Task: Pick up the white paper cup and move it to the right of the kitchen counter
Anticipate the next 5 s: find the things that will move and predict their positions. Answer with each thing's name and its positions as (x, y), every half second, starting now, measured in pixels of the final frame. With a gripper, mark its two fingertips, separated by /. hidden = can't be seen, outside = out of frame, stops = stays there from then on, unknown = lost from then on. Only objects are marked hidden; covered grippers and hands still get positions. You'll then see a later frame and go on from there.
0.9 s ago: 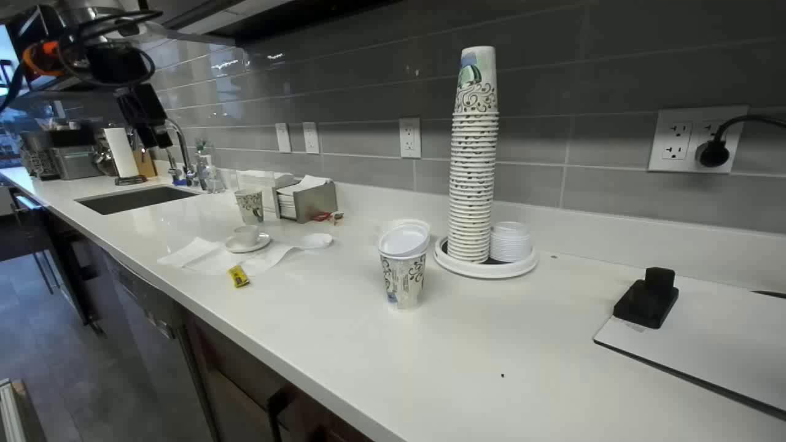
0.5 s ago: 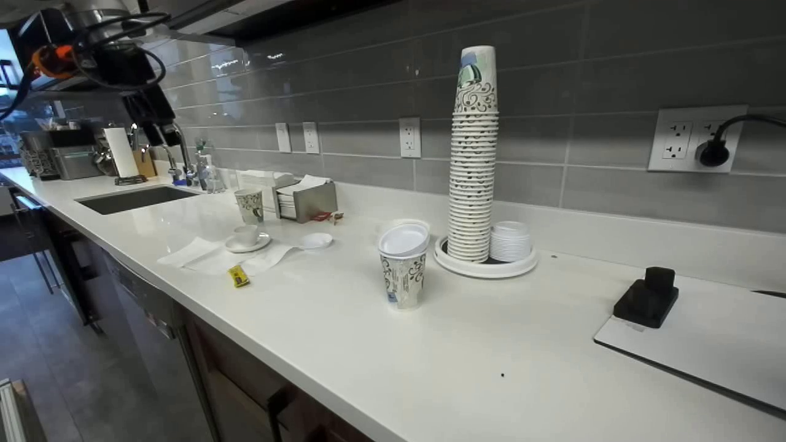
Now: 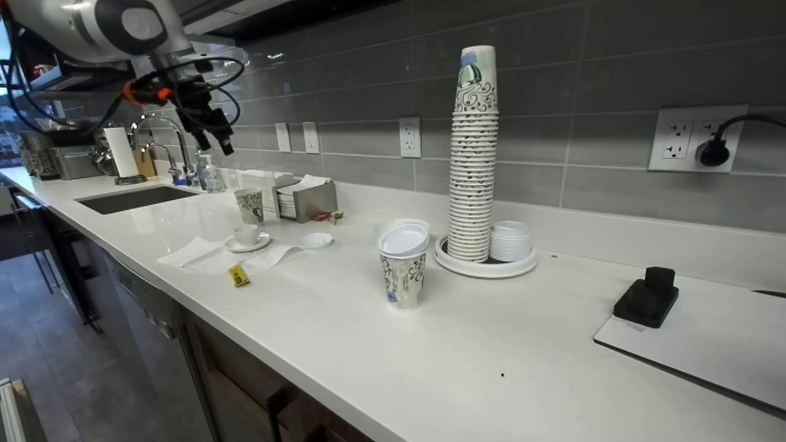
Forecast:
white patterned paper cup: (250, 206) (250, 206) (250, 206) (250, 206) (250, 206) (250, 206) (250, 206) (246, 206) (240, 195) (230, 186) (224, 184)
gripper: (229, 153)/(208, 149) (237, 173)/(214, 167) (240, 174)/(217, 167) (241, 178)/(219, 171) (252, 183)/(234, 180) (261, 186)/(244, 183) (264, 195)/(253, 192) (254, 201)/(252, 200) (246, 192)/(245, 192) (236, 173)/(235, 173) (229, 174)/(229, 174)

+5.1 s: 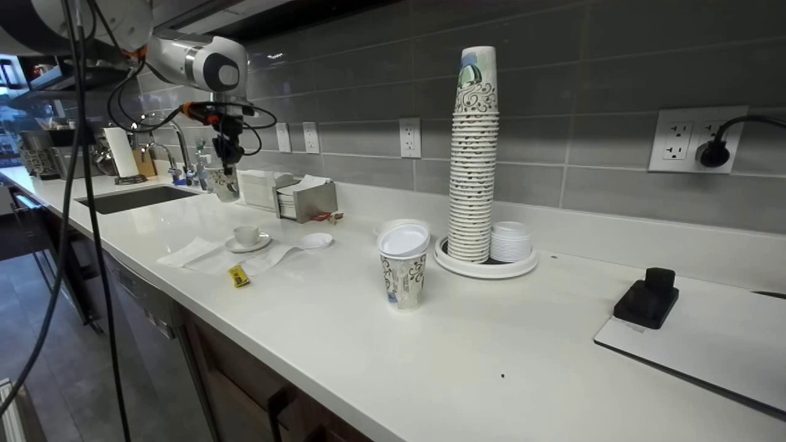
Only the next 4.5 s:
white patterned paper cup: (224, 184) (230, 187) (237, 187) (241, 189) (253, 202) (268, 218) (280, 234) (289, 250) (283, 260) (281, 260)
gripper: (229, 175)/(229, 174) (233, 177)/(233, 177) (233, 179)/(234, 178) (233, 181)/(233, 181) (249, 195)/(249, 195) (258, 223)/(259, 222) (275, 236)/(276, 235) (268, 242)/(270, 241) (263, 253)/(265, 252) (241, 248)/(263, 241)

